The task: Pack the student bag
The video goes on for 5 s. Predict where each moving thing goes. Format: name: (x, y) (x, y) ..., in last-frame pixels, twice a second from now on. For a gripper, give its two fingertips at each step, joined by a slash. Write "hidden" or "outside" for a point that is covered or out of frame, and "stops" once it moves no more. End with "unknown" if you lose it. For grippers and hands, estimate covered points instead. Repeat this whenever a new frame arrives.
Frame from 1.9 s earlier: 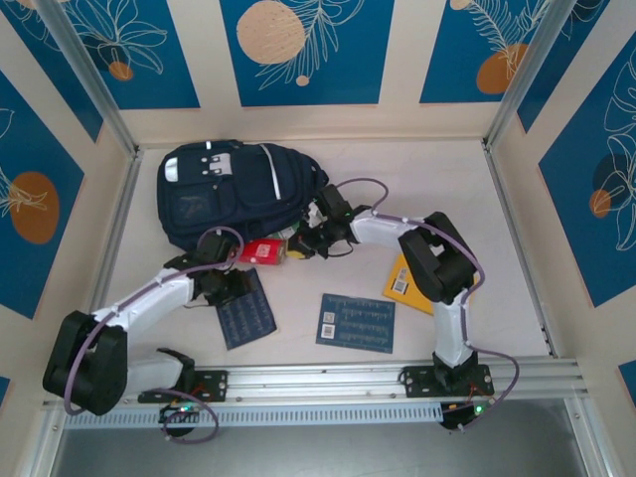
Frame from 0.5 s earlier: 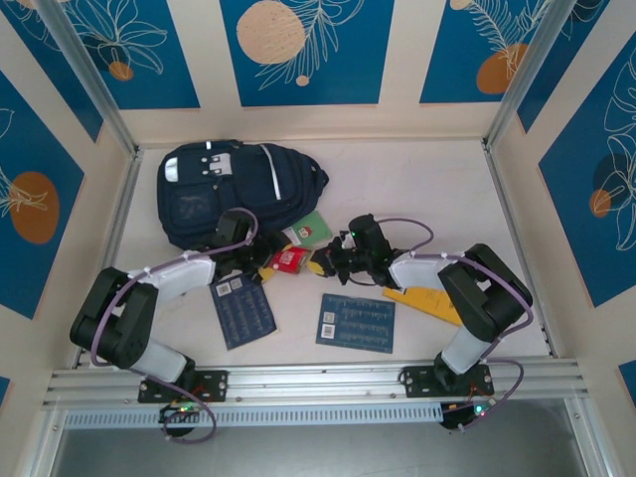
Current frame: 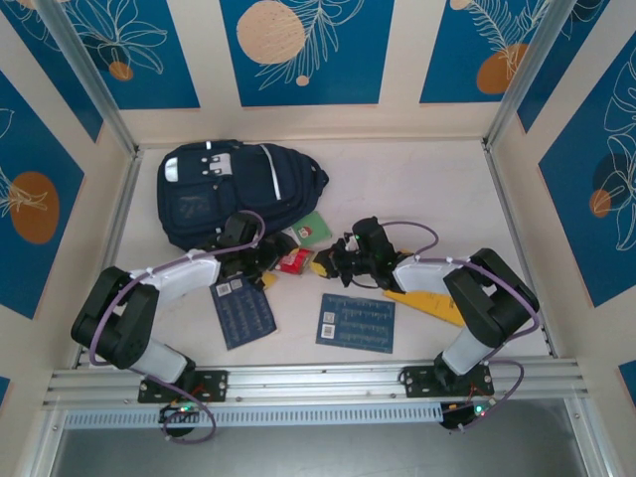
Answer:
red booklet: (289, 258) (295, 257) (297, 252) (296, 246) (287, 234) (277, 222) (298, 222) (356, 227) (391, 249) (391, 254) (387, 254)
robot's left gripper: (276, 277)/(296, 252) (282, 271)/(295, 255) (285, 260)/(290, 253) (290, 250)/(290, 250) (277, 227)/(277, 227) (272, 228)/(272, 228) (271, 233)/(275, 227) (277, 195)/(301, 185) (262, 170)/(278, 162) (274, 167)/(285, 161) (257, 161)/(272, 153)
robot's right gripper: (311, 262)/(311, 263) (315, 265)/(316, 266) (318, 269)/(318, 270) (319, 268)/(320, 271) (316, 244)/(324, 267) (301, 223)/(303, 240) (299, 228)/(299, 228) (373, 238)/(373, 238) (398, 260)/(399, 260) stops

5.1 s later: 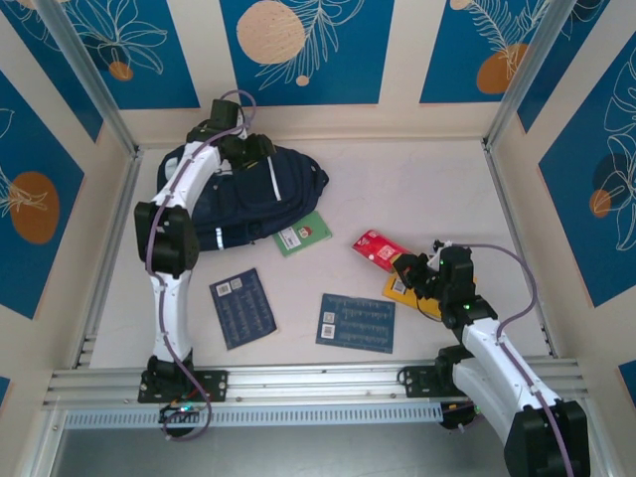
navy backpack: (238, 195) (238, 195) (246, 193) (258, 193) (271, 205) (279, 212) (279, 211) (278, 211) (277, 207) (277, 211) (270, 209)
red booklet: (387, 254) (385, 255) (384, 245) (384, 218) (354, 209) (335, 203) (332, 203) (329, 204) (323, 216) (293, 209) (286, 207)
green booklet: (301, 233) (301, 233) (302, 237) (303, 249) (306, 264) (307, 273) stops
robot's left gripper: (257, 161)/(271, 153) (270, 169)/(280, 163) (285, 167)/(285, 167) (275, 154)/(275, 154) (288, 170)/(289, 170) (298, 174)/(322, 180) (319, 188)/(338, 198) (322, 189)/(322, 189) (287, 162)/(287, 162) (281, 160)/(281, 160) (264, 155)/(264, 155)
robot's right gripper: (393, 260)/(393, 260) (392, 261)/(392, 262) (392, 261)/(393, 262) (394, 228)/(394, 229) (349, 218)/(349, 219) (340, 204)/(340, 204) (339, 205)/(339, 206) (337, 206)/(337, 207) (335, 222)/(335, 222) (309, 217)/(310, 217) (286, 201)/(286, 201)

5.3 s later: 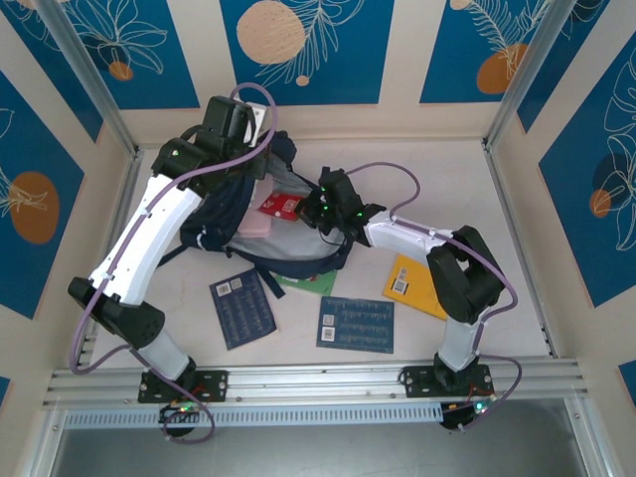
navy backpack: (264, 208) (267, 208) (267, 203) (259, 191) (255, 188) (255, 193) stops
red booklet: (285, 208) (272, 190) hidden hidden hidden hidden hidden hidden hidden hidden hidden
robot's left gripper: (259, 153)/(259, 153) (263, 154)/(263, 154) (270, 152)/(270, 152) (264, 141)/(264, 141) (242, 117)/(242, 117) (296, 165)/(314, 162) (273, 233)/(292, 229) (274, 263)/(293, 260) (283, 266)/(298, 264) (288, 268)/(301, 266) (294, 270)/(306, 268)
robot's right gripper: (297, 210)/(297, 210) (283, 196)/(284, 197) (255, 179)/(263, 188) (274, 183)/(294, 192) (327, 217)/(346, 222) (338, 242)/(357, 249) (335, 261)/(352, 270) (332, 265)/(347, 275) (328, 272)/(339, 279) (326, 269)/(335, 276) (317, 263)/(324, 269)

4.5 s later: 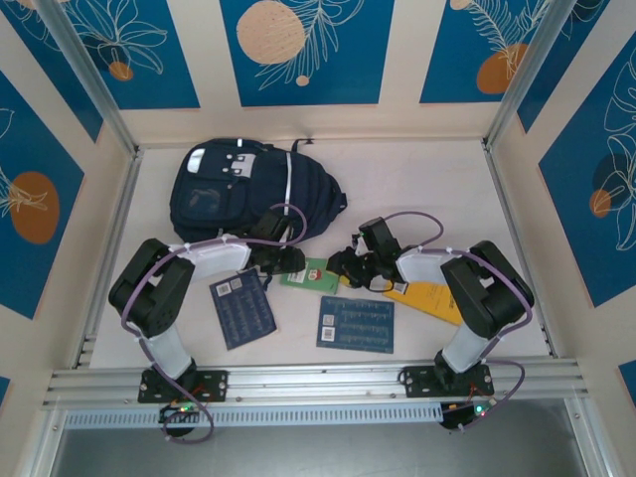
green booklet: (311, 274) (315, 272) (328, 259) (332, 252) (318, 259) (313, 265) (305, 265) (300, 259) (297, 252) (294, 246) (294, 242)
robot's left gripper: (288, 268)/(301, 266) (294, 270)/(306, 268) (286, 263)/(308, 259) (273, 242)/(300, 240) (285, 263)/(307, 249) (299, 259)/(305, 253) (290, 251)/(292, 249) (256, 237)/(258, 235) (258, 232)/(260, 230) (262, 230)/(264, 228) (265, 230)/(267, 228)
robot's right gripper: (326, 269)/(335, 276) (317, 262)/(324, 269) (331, 256)/(334, 260) (337, 243)/(340, 240) (322, 270)/(324, 263) (320, 274)/(321, 267) (320, 290)/(325, 267) (325, 284)/(337, 260) (333, 238)/(343, 249) (304, 243)/(307, 257) (298, 244)/(299, 247)

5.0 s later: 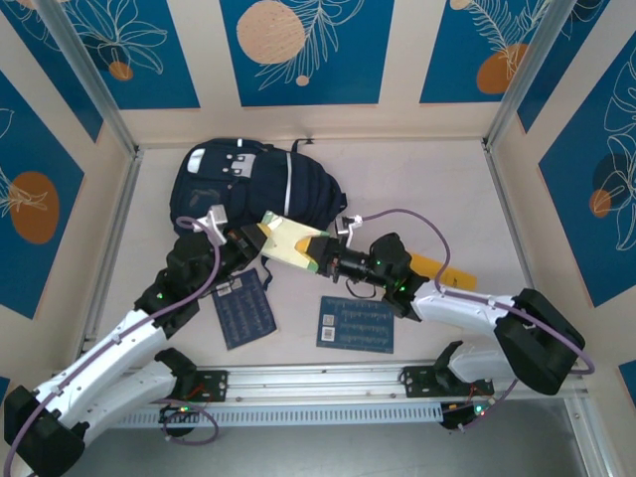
navy backpack: (255, 195) (255, 195) (255, 195) (258, 197) (260, 198) (269, 204) (280, 211) (291, 217) (290, 219) (287, 220) (285, 221)
green booklet: (294, 242) (370, 247) (386, 264) (389, 260) (392, 255) (372, 241) (347, 224) (321, 207) hidden hidden hidden
robot's left gripper: (265, 230)/(267, 228) (253, 200)/(284, 192) (275, 181)/(304, 180) (287, 186)/(302, 184) (301, 185)/(301, 185) (296, 170)/(296, 170) (294, 167)/(294, 167) (291, 163)/(291, 163) (284, 155)/(284, 155) (290, 137)/(290, 137) (291, 176)/(312, 180)
robot's right gripper: (299, 244)/(299, 247) (373, 252)/(375, 254) (388, 266)/(391, 269) (392, 262)/(395, 265) (392, 259)/(395, 262) (388, 240)/(391, 243) (351, 224)/(353, 228) (327, 210)/(330, 214) (319, 198)/(321, 202) (303, 220)/(305, 223) (297, 216)/(300, 220)

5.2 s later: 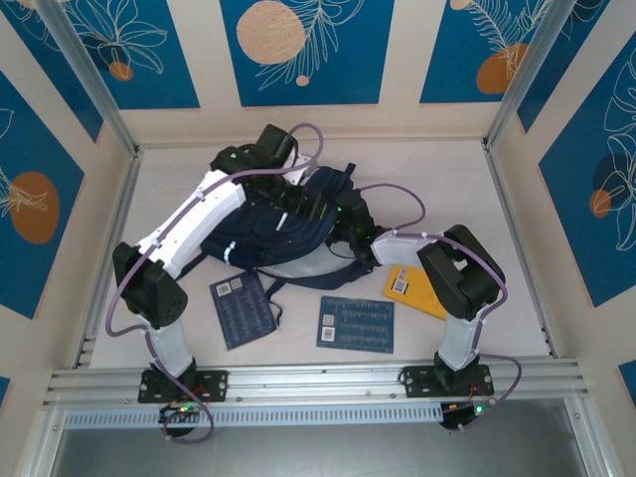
navy backpack: (285, 221) (285, 221) (284, 220) (283, 217) (283, 215) (283, 213) (283, 213) (282, 209) (281, 200) stops
robot's left gripper: (292, 203)/(317, 211) (304, 218)/(312, 221) (304, 211)/(304, 211) (282, 185)/(282, 185) (290, 175)/(290, 175) (283, 167)/(283, 167) (285, 167)/(285, 167) (286, 165)/(286, 165) (305, 172)/(308, 172) (266, 192)/(290, 190) (210, 286)/(238, 271)
robot's right gripper: (297, 216)/(300, 219) (297, 217)/(300, 221) (298, 215)/(300, 219) (297, 211)/(300, 214) (266, 198)/(275, 213) (295, 203)/(302, 213) (281, 204)/(284, 208) (291, 205)/(300, 213) (361, 227)/(378, 236) (339, 256)/(357, 254) (275, 284)/(291, 280)

